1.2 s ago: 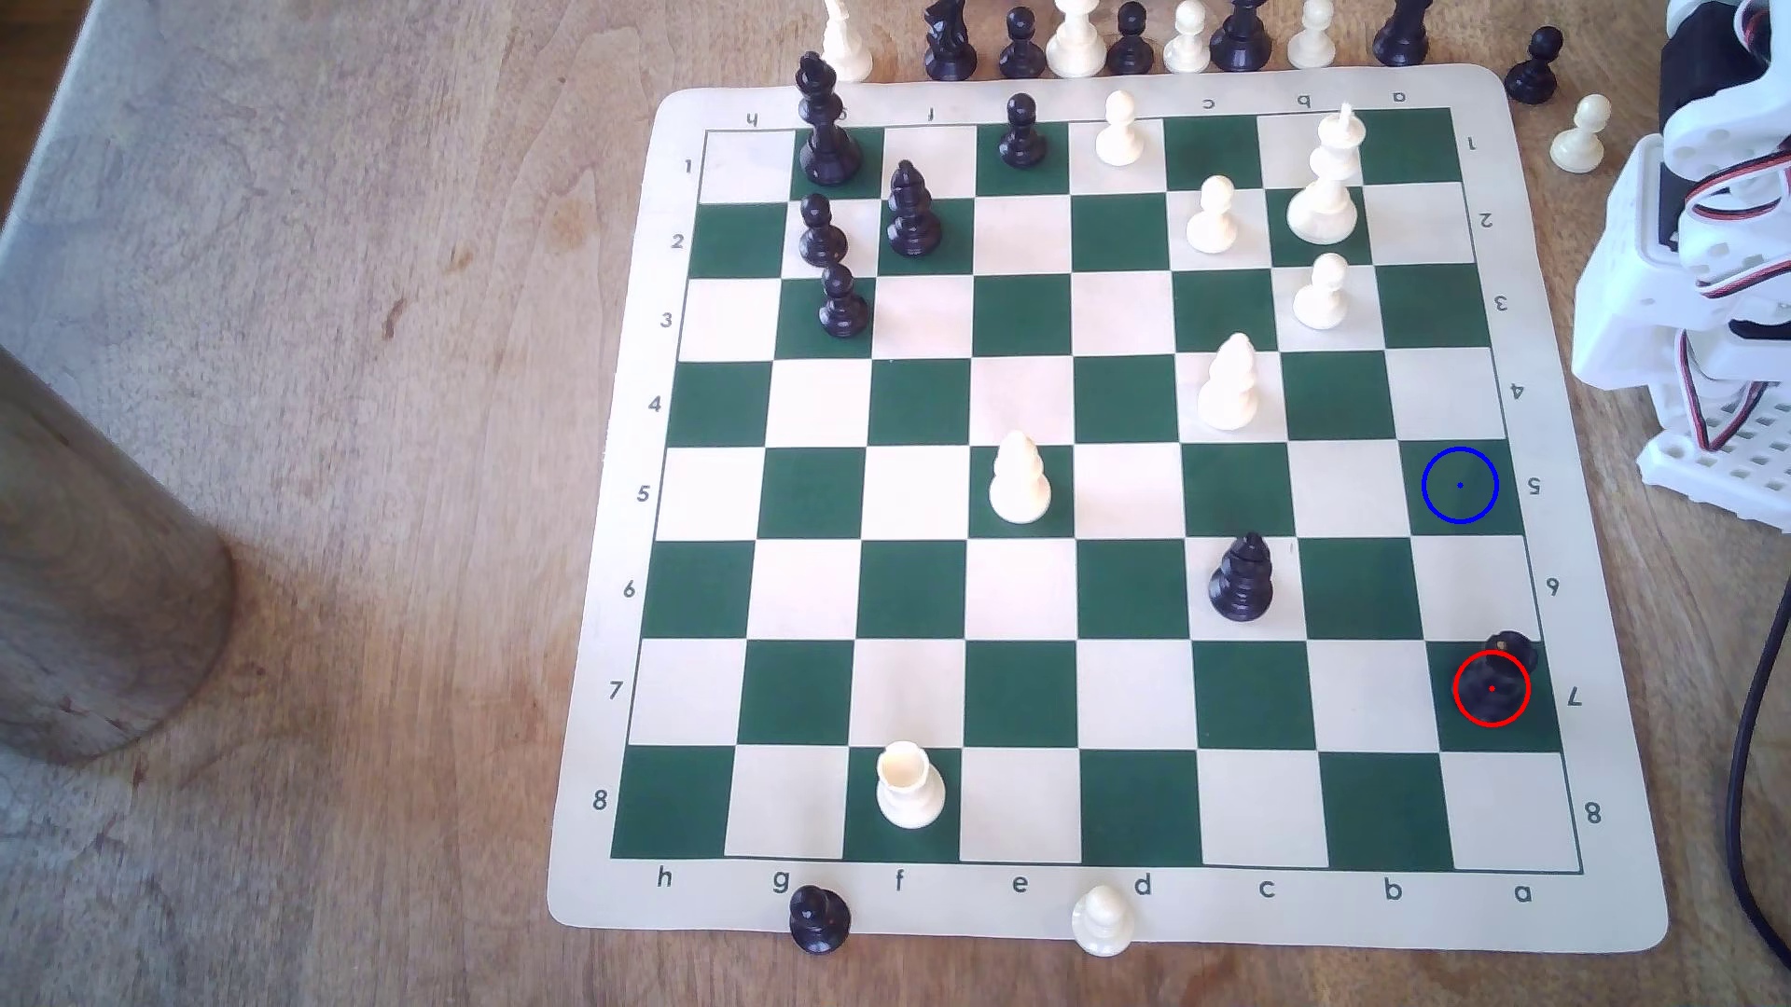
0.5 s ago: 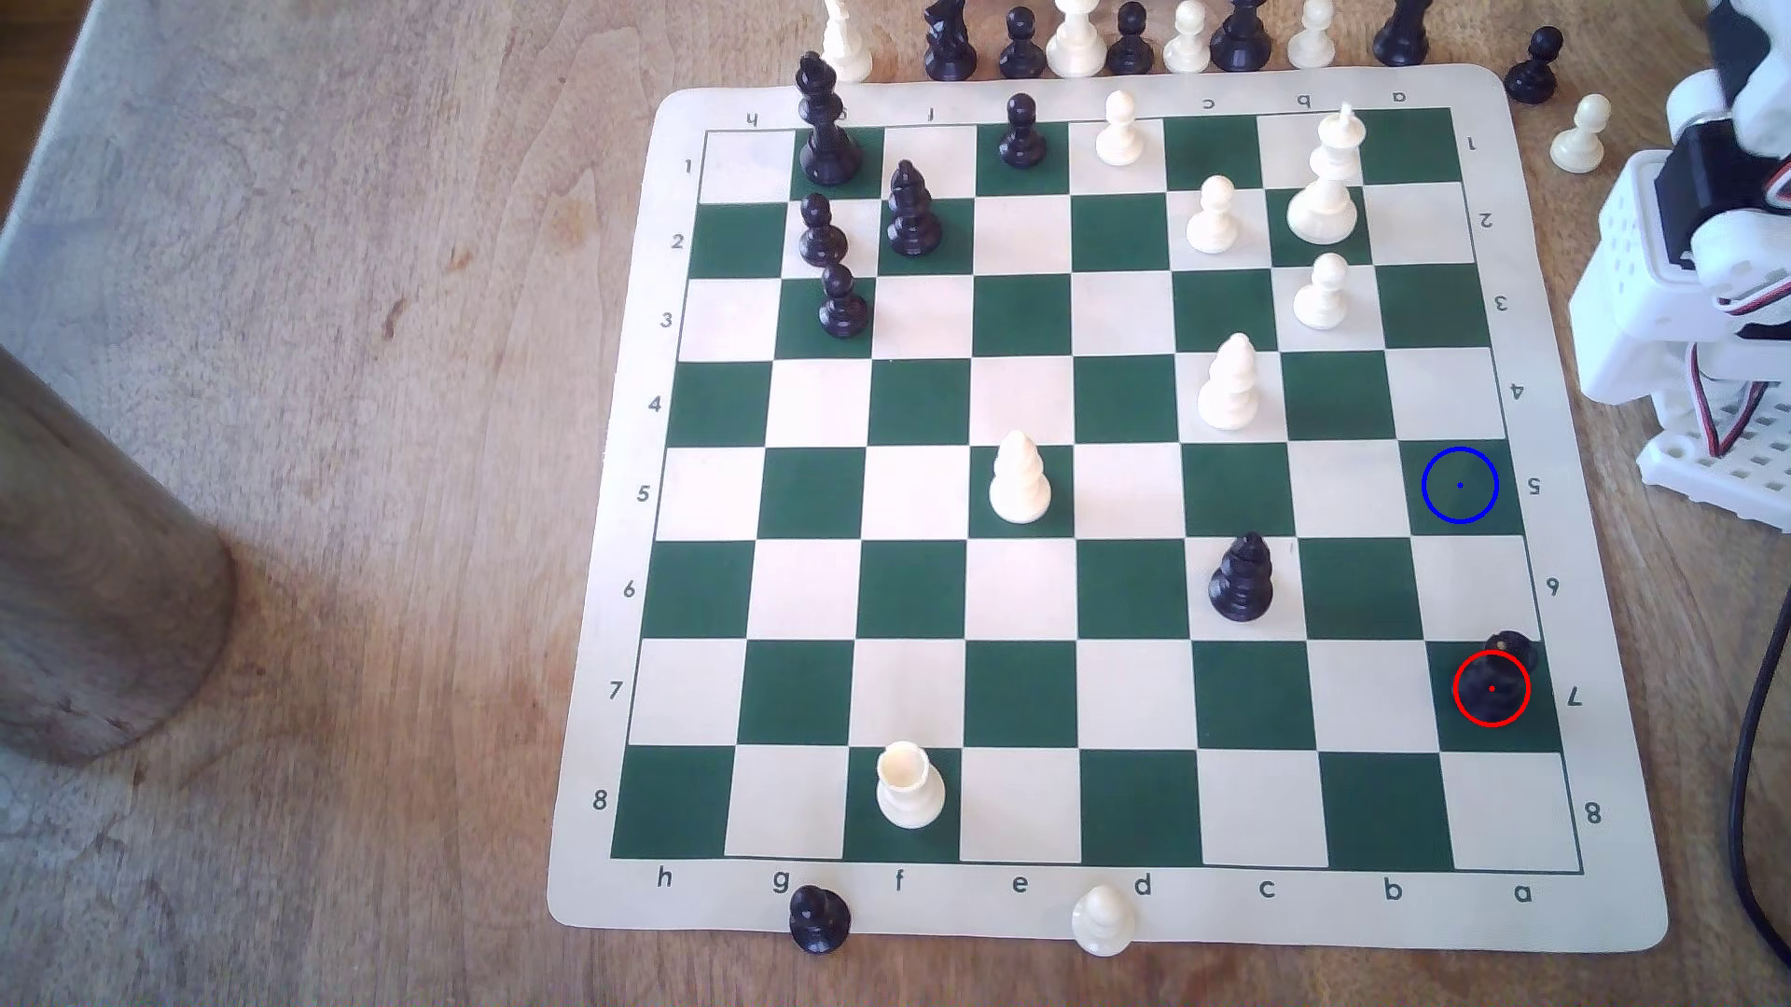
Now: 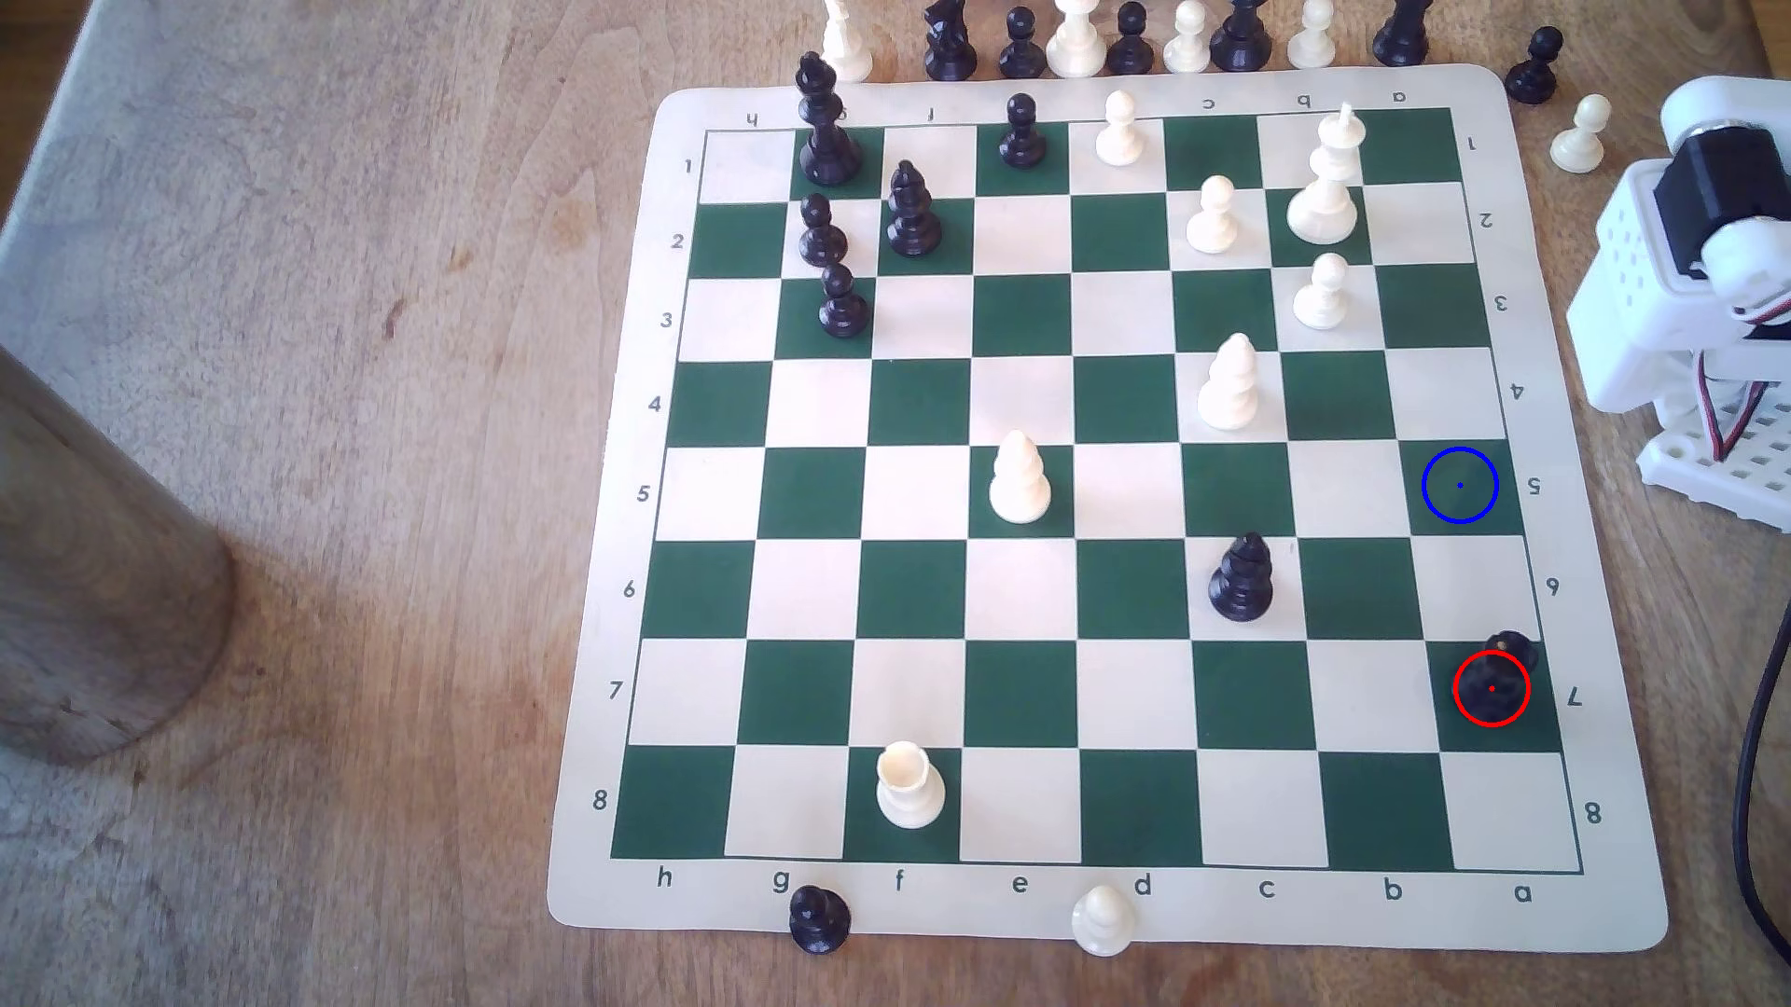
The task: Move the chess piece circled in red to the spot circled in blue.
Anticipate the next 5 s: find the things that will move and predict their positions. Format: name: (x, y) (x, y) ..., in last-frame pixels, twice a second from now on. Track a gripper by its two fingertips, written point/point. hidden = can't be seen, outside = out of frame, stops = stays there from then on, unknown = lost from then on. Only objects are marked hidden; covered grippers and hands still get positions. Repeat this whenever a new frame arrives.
black chess piece: (1497, 677) (1497, 677) (1497, 677) (1497, 677) (1497, 677) (1497, 677) (1497, 677) (1497, 677) (1499, 651) (1509, 532) (1491, 485)
gripper: outside (1484, 299)/(1477, 292) (1532, 494)/(1483, 446) (1548, 583)/(1499, 543) (1545, 633)/(1487, 580) (1513, 668)/(1462, 616) (1502, 687)/(1462, 646) (1514, 687)/(1485, 659) (1517, 662)/(1493, 638) (1534, 531)/(1512, 507) (1497, 478)/(1480, 453)

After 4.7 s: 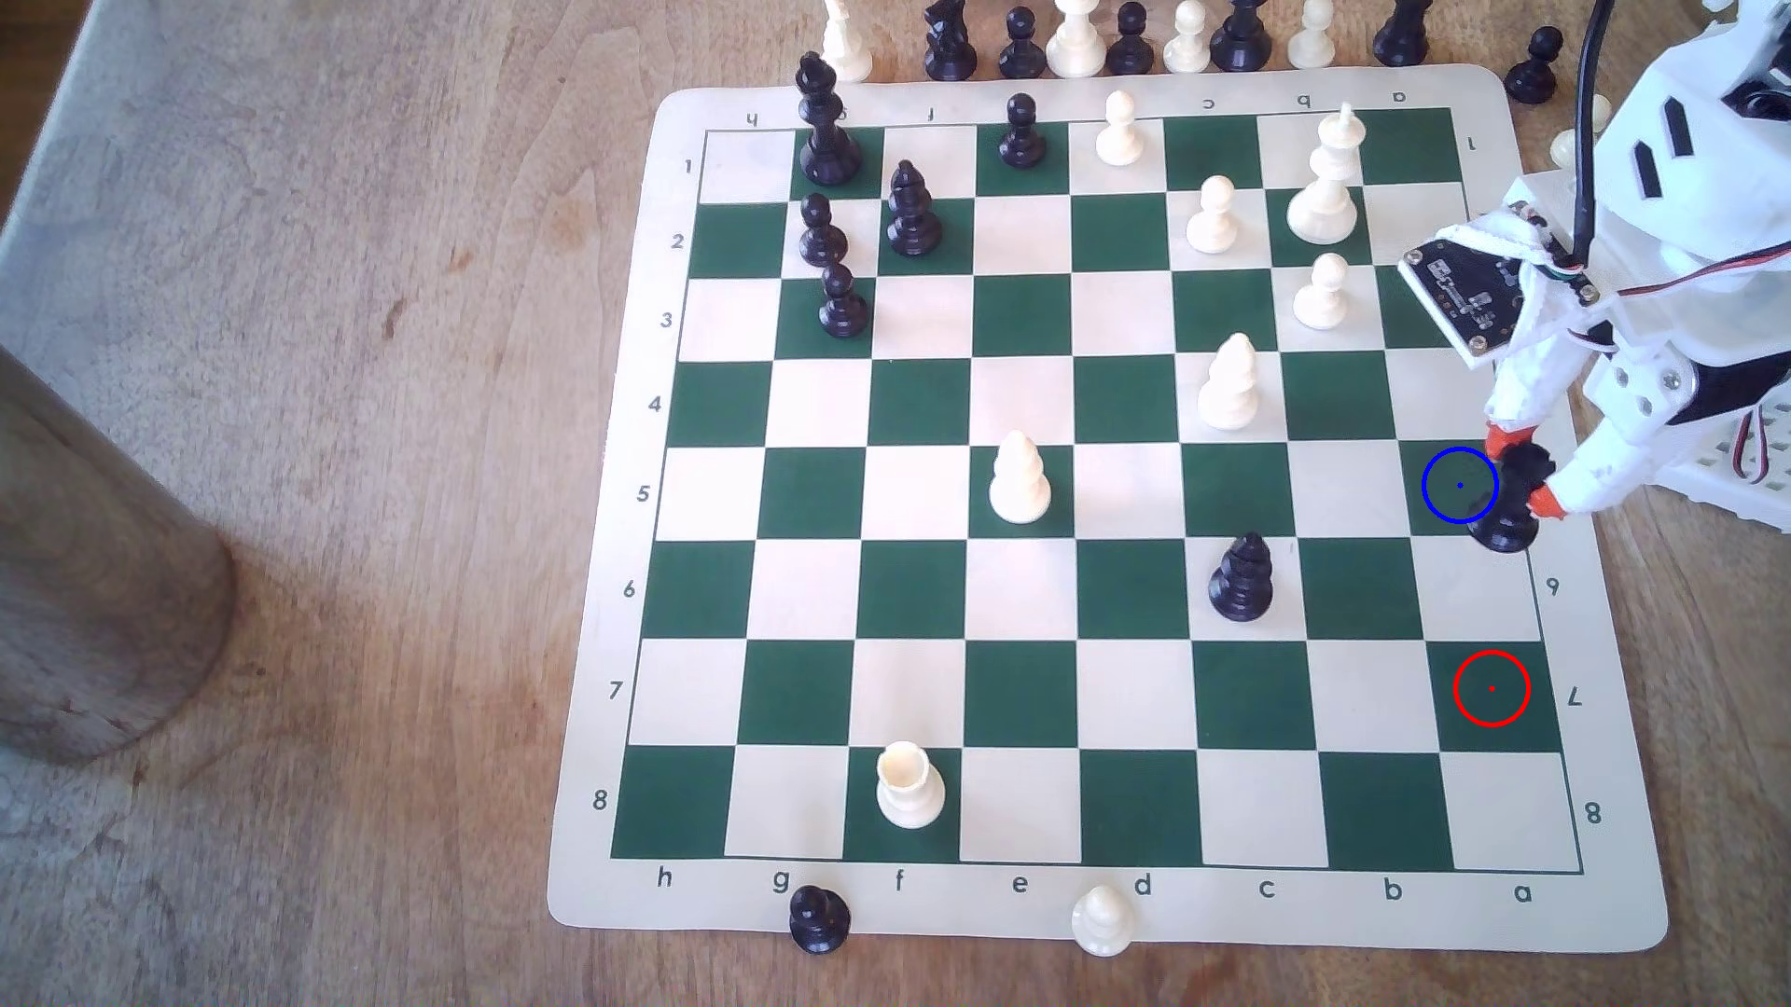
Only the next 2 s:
black chess piece: (1511, 501) (1477, 475) stops
gripper: (1535, 506)/(1513, 481) (1491, 474)/(1474, 450) (1493, 479)/(1477, 455) (1491, 481)/(1475, 456) (1496, 469)/(1455, 407)

